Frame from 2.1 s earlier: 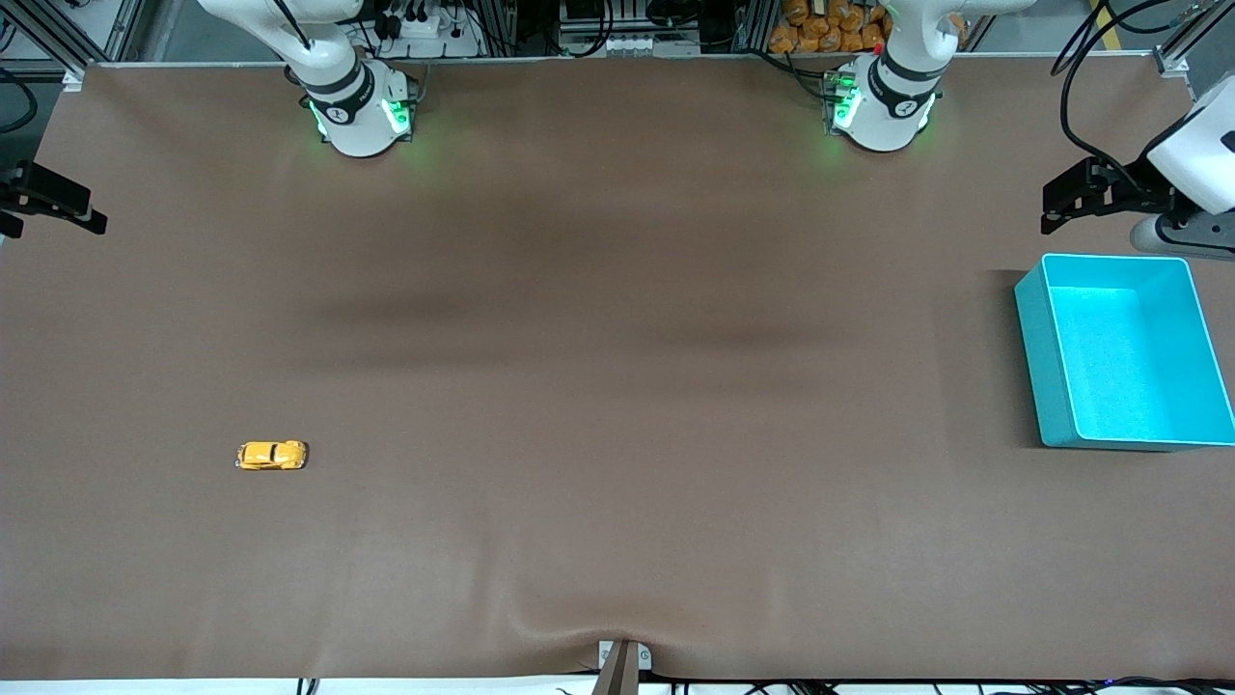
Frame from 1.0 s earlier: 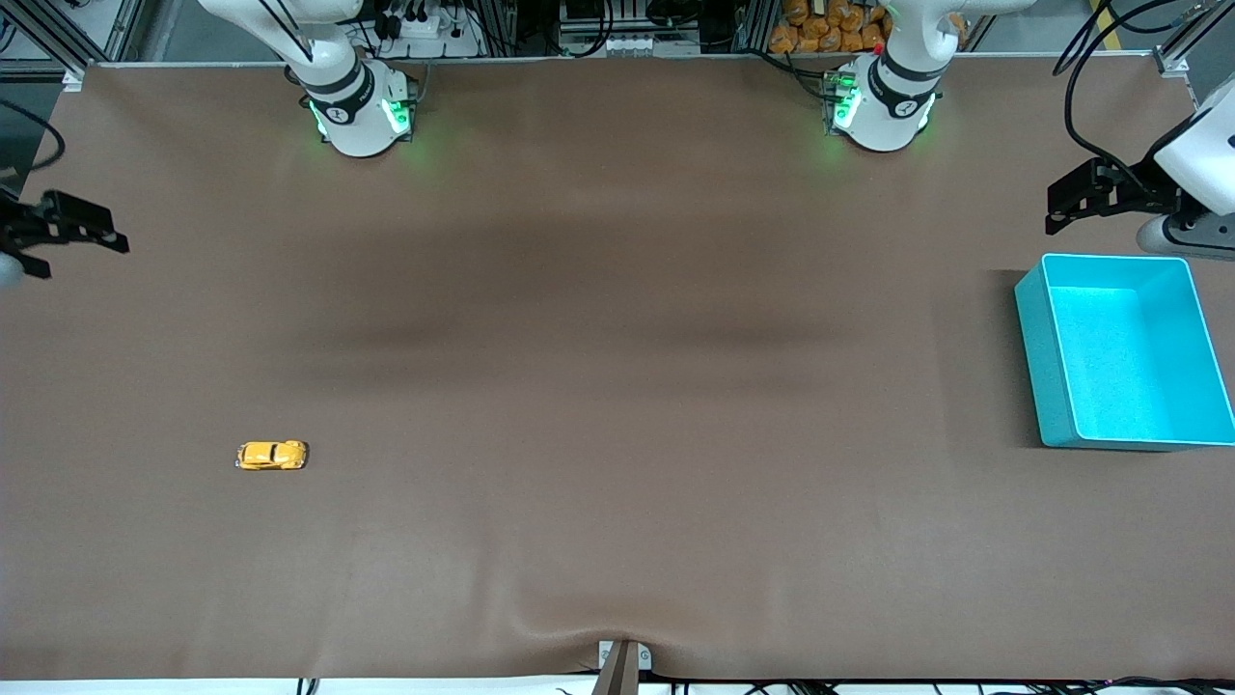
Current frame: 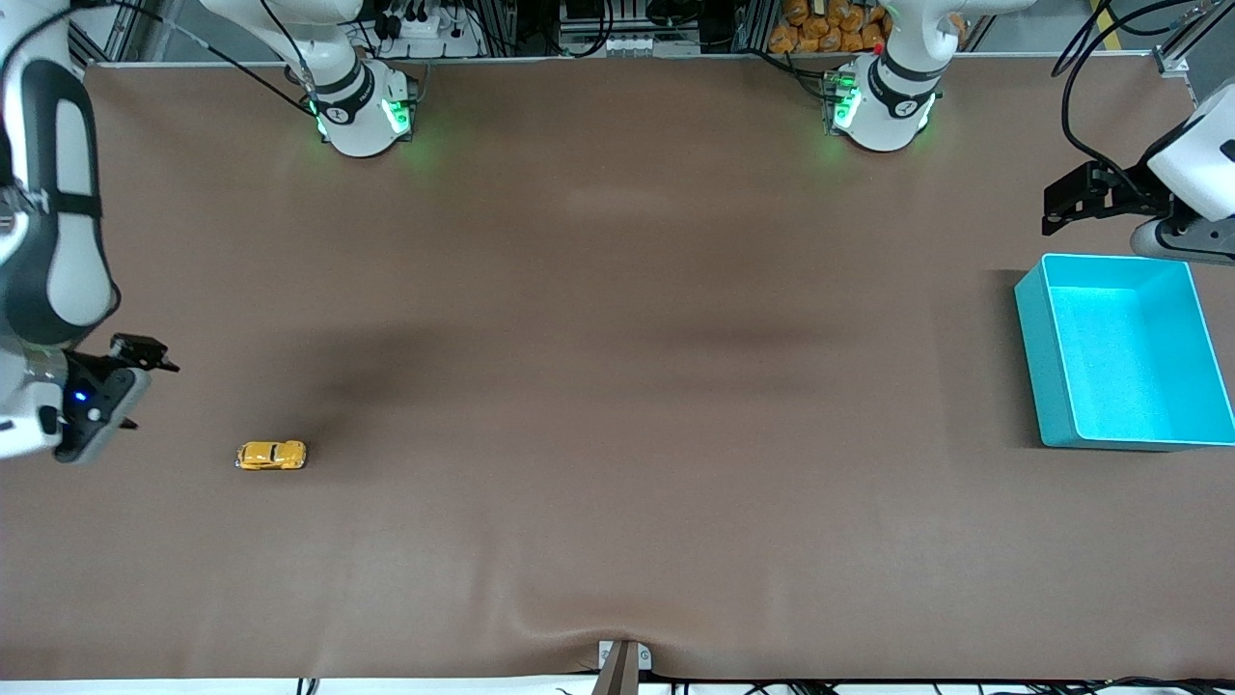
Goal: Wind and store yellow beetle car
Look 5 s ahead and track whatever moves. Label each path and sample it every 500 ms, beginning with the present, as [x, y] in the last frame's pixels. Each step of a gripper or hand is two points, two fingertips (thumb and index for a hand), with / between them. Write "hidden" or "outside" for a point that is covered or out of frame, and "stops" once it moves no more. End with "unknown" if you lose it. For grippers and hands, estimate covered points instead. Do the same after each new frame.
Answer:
yellow beetle toy car: [272, 456] [272, 456] [272, 456] [272, 456] [271, 456] [262, 457] [235, 451] [198, 442] [205, 435] [347, 427] [551, 413]
robot's right gripper: [133, 418]/[171, 365] [180, 465]/[198, 409] [226, 478]/[238, 424] [249, 481]/[262, 429] [264, 475]/[274, 434] [266, 467]/[271, 443] [233, 463]/[239, 439] [192, 453]/[197, 429] [172, 451]/[180, 416] [156, 466]/[168, 415] [164, 461]/[174, 410]

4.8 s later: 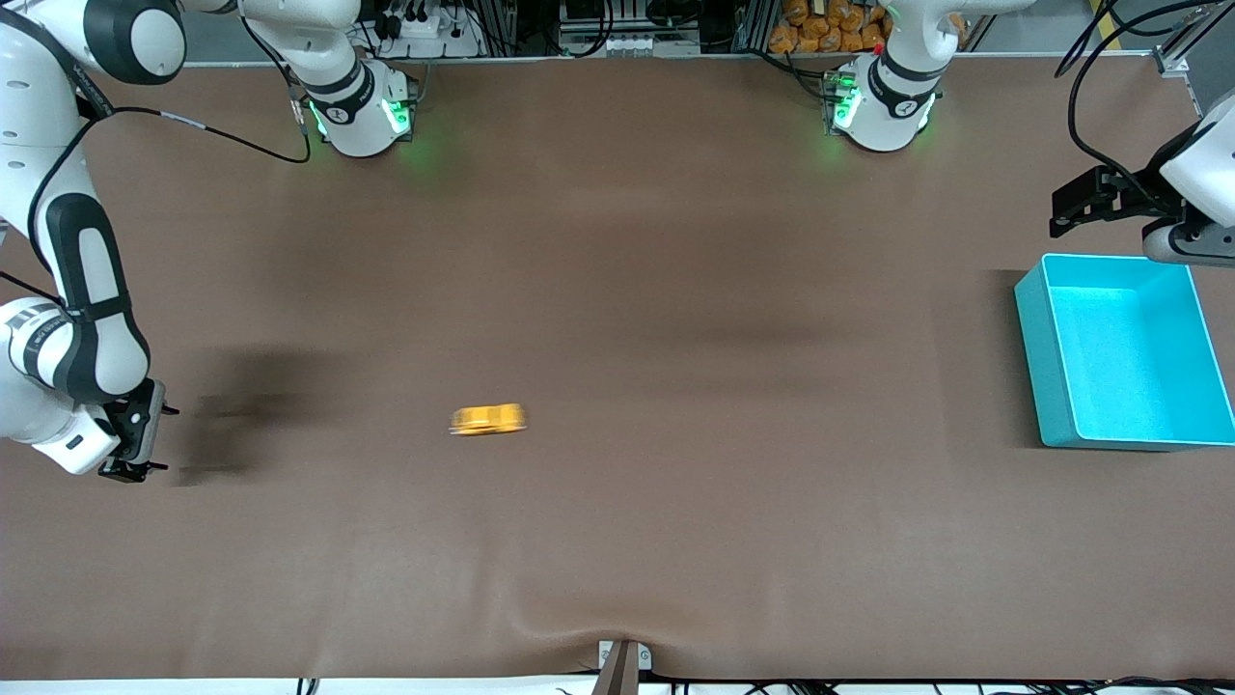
yellow beetle toy car: [488, 419] [672, 401] [764, 388] [781, 386] stops
robot's left gripper: [1056, 230]/[1141, 237] [1051, 231]/[1135, 238] [1047, 232]/[1131, 238] [1026, 237]/[1105, 235] [923, 298]/[983, 265] [848, 375]/[867, 318] [813, 399]/[813, 344] [788, 392]/[786, 340] [784, 404]/[781, 354] stops
robot's right gripper: [161, 463]/[171, 412] [173, 456]/[181, 406] [177, 453]/[184, 403] [177, 450]/[183, 399] [166, 438]/[179, 385] [157, 414]/[179, 358] [158, 371]/[190, 316] [125, 303]/[177, 255] [90, 262]/[156, 231] [63, 238]/[136, 228] [40, 233]/[117, 231]

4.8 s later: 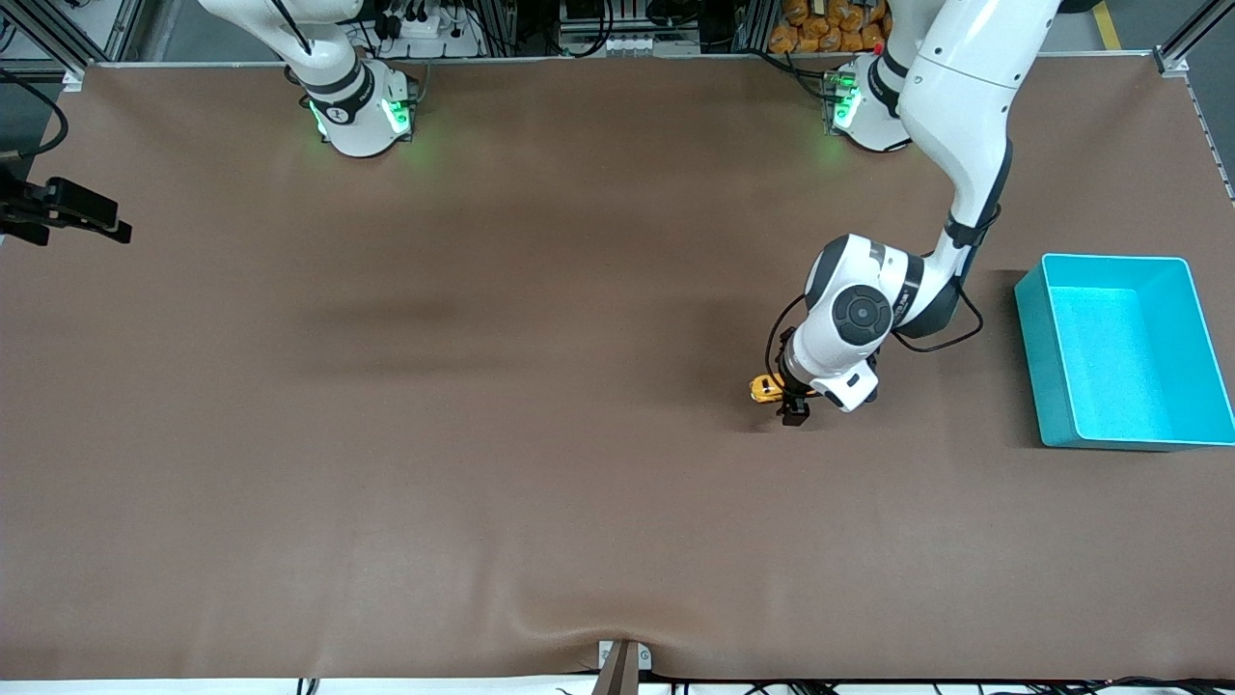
yellow beetle toy car: [782, 386] [782, 388] [787, 394] [839, 395] [953, 378] [1068, 350] [1116, 332] [1113, 339] [1110, 345] stops
human hand: outside outside outside outside outside outside outside outside outside [1041, 227]/[1013, 248] [1006, 298]/[982, 322]
robot's left gripper: [782, 411]/[779, 362] [780, 403]/[779, 373] [780, 401]/[779, 377] [831, 409]/[832, 384] [941, 390]/[951, 366] [1080, 355]/[1097, 335] [1108, 331]/[1129, 316] [1111, 334]/[1132, 319] [1105, 342]/[1127, 329] [1105, 354]/[1143, 332] [1128, 365]/[1171, 338]
robot's right gripper: [50, 235]/[126, 232] [28, 231]/[106, 231] stops

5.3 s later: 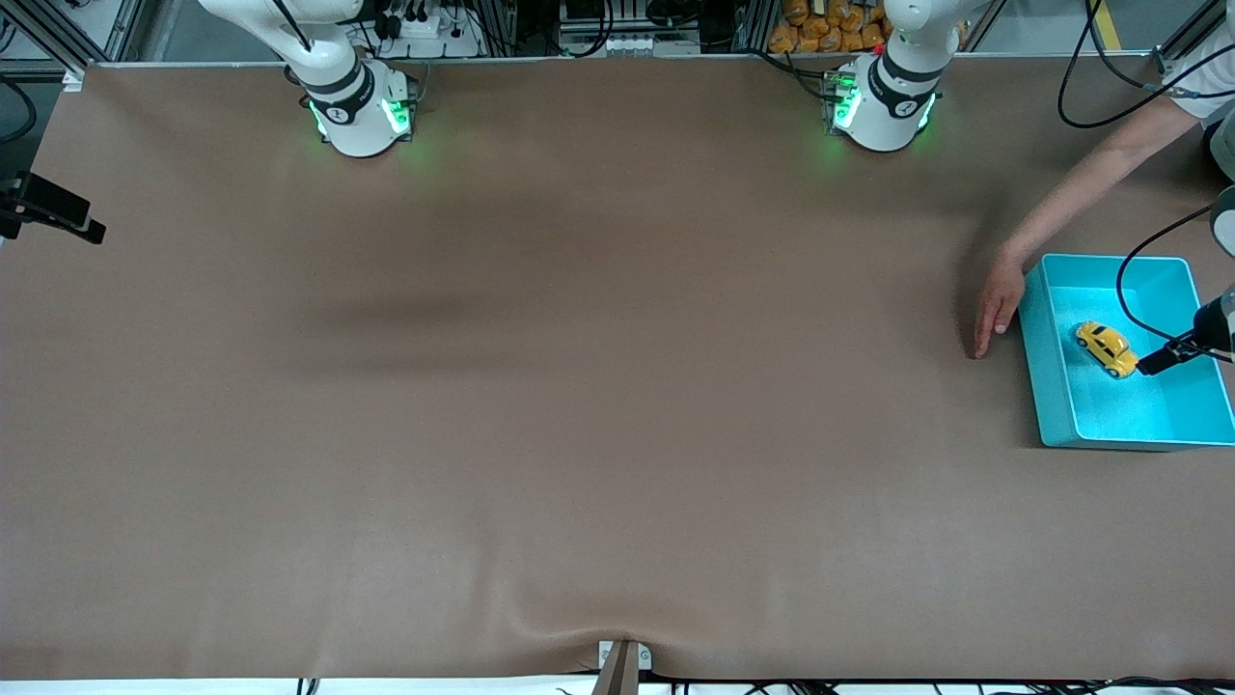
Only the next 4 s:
human hand: [1000, 330]/[978, 355] [1023, 346]/[1005, 371] [1006, 338]/[984, 364] [942, 275]/[898, 295] [1042, 250]/[1006, 266] [1143, 225]/[1115, 236] [1219, 215]/[1197, 220] [1223, 238]/[1204, 237] [1225, 243]/[1208, 241]
robot's left gripper: [1146, 369]/[1193, 342] [1154, 354]/[1214, 331] [1116, 327]/[1187, 311] [1057, 310]/[1133, 303] [1027, 274]/[1108, 272] [999, 262]/[1082, 265] [977, 257]/[1059, 262] [956, 243]/[1037, 251] [955, 214]/[1035, 223]

